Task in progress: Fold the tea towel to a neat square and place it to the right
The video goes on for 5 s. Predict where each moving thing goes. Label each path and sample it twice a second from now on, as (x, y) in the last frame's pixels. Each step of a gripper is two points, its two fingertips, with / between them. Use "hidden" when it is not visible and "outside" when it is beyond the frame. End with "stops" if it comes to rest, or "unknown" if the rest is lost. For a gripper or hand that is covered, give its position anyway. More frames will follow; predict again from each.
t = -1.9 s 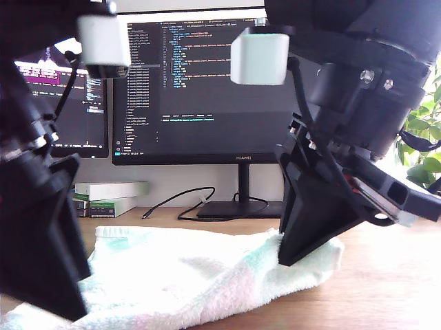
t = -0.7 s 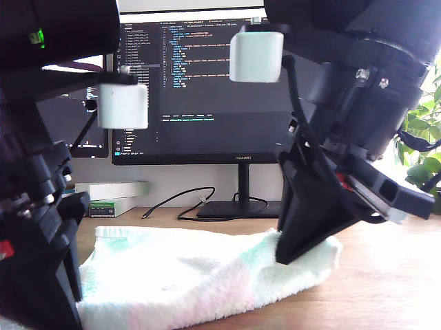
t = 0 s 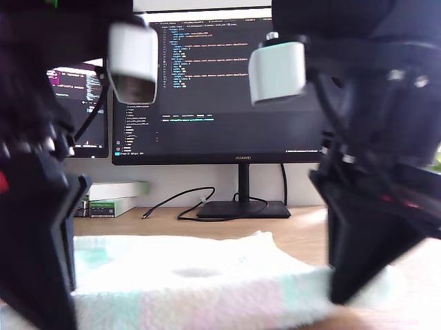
pastel tea towel: (186, 292) (193, 290) (200, 287) (189, 268) (174, 265) (169, 267) (167, 271) (166, 277) stops
left gripper: (70, 329)/(74, 329) (54, 326)/(60, 321) (37, 321)/(45, 313) (70, 274)/(78, 268) (85, 254)/(92, 249) (86, 250)/(93, 245) (87, 247)/(94, 242) (83, 237)/(91, 232) (105, 224)/(112, 219) (125, 212)/(131, 207) (132, 199)/(136, 195)
right gripper: (339, 304)/(331, 294) (325, 271)/(317, 262) (310, 238)/(303, 230) (278, 204)/(273, 197) (267, 223)/(262, 218) (262, 235)/(256, 229) (255, 234)/(251, 228) (239, 201)/(234, 196) (244, 175)/(240, 170) (265, 161)/(261, 156) (283, 145)/(280, 140)

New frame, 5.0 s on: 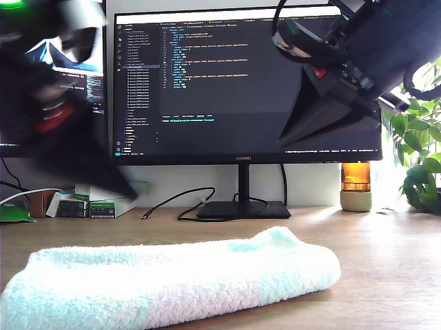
pastel tea towel: (165, 280) (165, 280) (166, 281) (163, 283) (173, 284) (189, 282) (195, 281) stops
left gripper: (132, 199)/(136, 195) (100, 224)/(105, 218) (78, 276)/(83, 270) (87, 295)/(94, 289) (112, 313)/(120, 305) (168, 309)/(176, 301) (188, 305)/(195, 297) (187, 253)/(193, 246) (176, 208)/(181, 202) (189, 217)/(194, 212) (202, 237)/(207, 231)
right gripper: (283, 145)/(280, 140) (284, 190)/(280, 184) (278, 261)/(274, 258) (265, 256)/(260, 252) (245, 250)/(240, 247) (219, 243)/(216, 241) (208, 234)/(204, 230) (203, 221)/(199, 217) (237, 122)/(234, 118) (295, 169)/(289, 163) (301, 231)/(288, 217)

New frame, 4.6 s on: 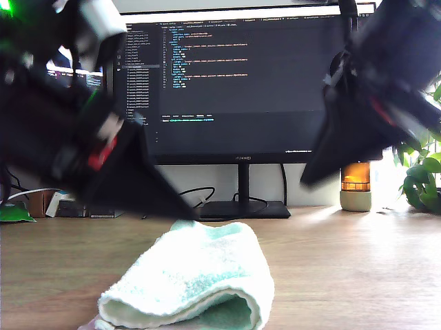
pastel tea towel: (196, 280) (196, 280) (196, 280) (196, 281) (195, 284) (194, 285) (191, 285) (187, 286) (192, 286) (204, 285) (217, 285)
left gripper: (193, 221)/(198, 216) (205, 241)/(210, 235) (216, 261)/(222, 254) (224, 292)/(230, 284) (222, 313)/(229, 305) (219, 317)/(226, 310) (216, 317)/(222, 309) (210, 315)/(215, 307) (205, 305)/(211, 296) (202, 289)/(207, 280) (198, 274)/(203, 264)
right gripper: (307, 186)/(301, 181) (299, 242)/(285, 226) (291, 297)/(269, 272) (288, 316)/(257, 279) (281, 323)/(243, 288) (279, 329)/(239, 303) (263, 329)/(233, 313) (235, 329)/(219, 322) (235, 319)/(223, 311) (253, 301)/(239, 289) (272, 283)/(256, 266)

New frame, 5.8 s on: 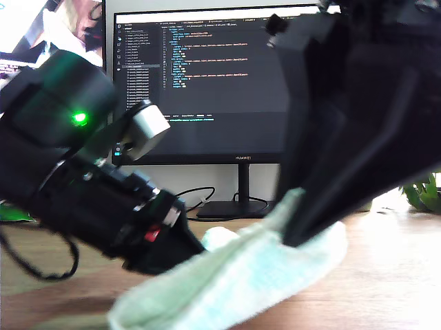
pastel tea towel: (229, 279) (229, 257) (238, 232) (243, 238) (243, 267) (234, 274) (229, 282) (215, 278) (217, 276) stops
left gripper: (202, 260)/(206, 252) (193, 270)/(197, 262) (194, 286)/(200, 278) (194, 300)/(200, 292) (185, 308)/(191, 300) (170, 311)/(176, 303) (151, 262)/(158, 253) (119, 196)/(129, 186) (117, 195)/(126, 186) (124, 164)/(130, 156) (123, 143)/(127, 136)
right gripper: (289, 245)/(276, 225) (293, 210)/(285, 191) (296, 172)/(289, 162) (261, 158)/(255, 151) (259, 219)/(252, 213) (248, 225)/(241, 219) (243, 250)/(237, 244) (228, 251)/(220, 246) (223, 210)/(216, 205) (244, 156)/(238, 151) (268, 105)/(264, 99)

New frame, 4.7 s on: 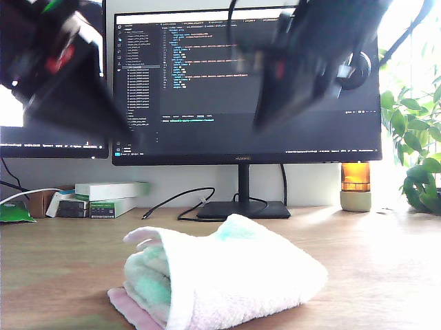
pastel tea towel: (218, 275) (218, 275) (218, 275) (218, 275) (218, 276) (214, 279) (222, 263) (323, 240) (440, 242) stops
left gripper: (130, 142)/(134, 136) (118, 144)/(123, 135) (110, 89)/(116, 78) (107, 98)/(115, 87) (106, 103)/(113, 91) (104, 105)/(112, 93) (97, 116)/(106, 104) (83, 133)/(92, 122) (79, 138)/(89, 126) (80, 137)/(89, 126) (61, 133)/(69, 124)
right gripper: (260, 131)/(254, 126) (274, 88)/(271, 82) (238, 168)/(232, 160) (216, 157)/(211, 149) (218, 231)/(211, 224) (217, 270)/(205, 260) (219, 258)/(213, 252) (326, 233)/(321, 230) (440, 229)/(440, 226) outside outside

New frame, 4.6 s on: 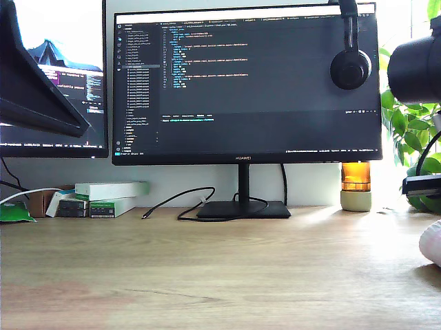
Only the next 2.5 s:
left gripper: (80, 137)/(90, 126) (56, 132)/(64, 124) (32, 128)/(39, 122) (8, 123)/(13, 120) outside outside

